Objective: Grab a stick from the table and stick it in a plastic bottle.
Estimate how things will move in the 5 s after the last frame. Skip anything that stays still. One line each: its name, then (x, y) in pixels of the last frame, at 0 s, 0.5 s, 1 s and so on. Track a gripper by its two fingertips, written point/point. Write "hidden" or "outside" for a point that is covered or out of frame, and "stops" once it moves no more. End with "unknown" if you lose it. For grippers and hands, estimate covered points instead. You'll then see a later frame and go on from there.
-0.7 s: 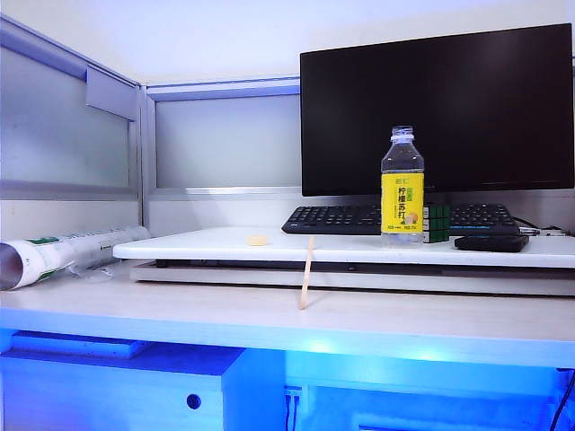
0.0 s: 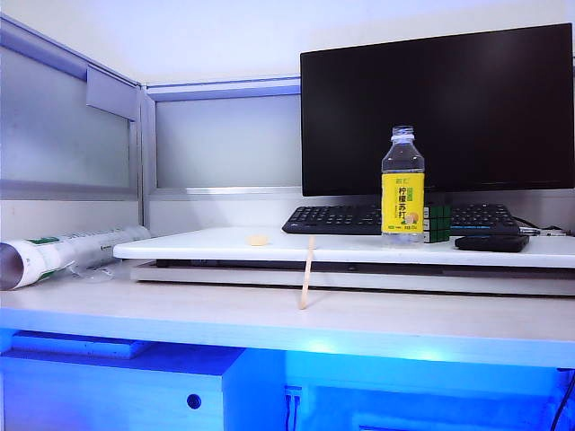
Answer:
thin wooden stick: (307, 272) (307, 272) (307, 272) (307, 272) (307, 272) (307, 272) (307, 272) (298, 245) (301, 180) (319, 85) (341, 70)
robot's right gripper: outside outside outside/(505, 6) (351, 103)/(403, 147) (285, 217)/(333, 252) (280, 241)/(326, 273) (274, 259)/(317, 290) (294, 261)/(295, 262) (290, 176)/(290, 176) (312, 77)/(313, 77) (335, 62)/(336, 62)

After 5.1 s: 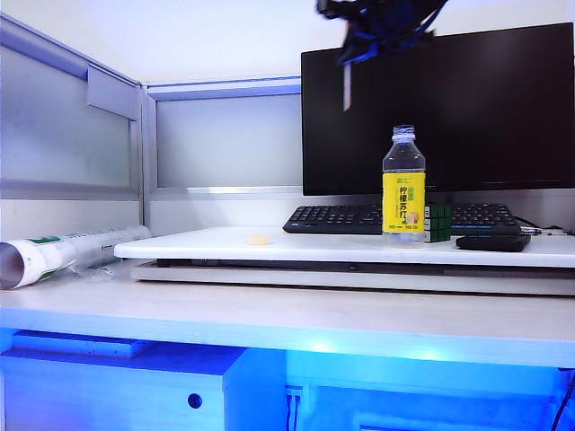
thin wooden stick: (347, 66) (372, 66) (396, 67) (400, 90) (400, 120) (401, 171) (402, 209) stops
robot's right gripper: (344, 55)/(345, 56) (375, 48)/(375, 48) (389, 54)/(390, 54) (390, 78)/(391, 78) (394, 100)/(395, 100) (385, 102)/(403, 102) (407, 51)/(407, 51) (458, 13)/(458, 13) (535, 14)/(536, 14) outside outside

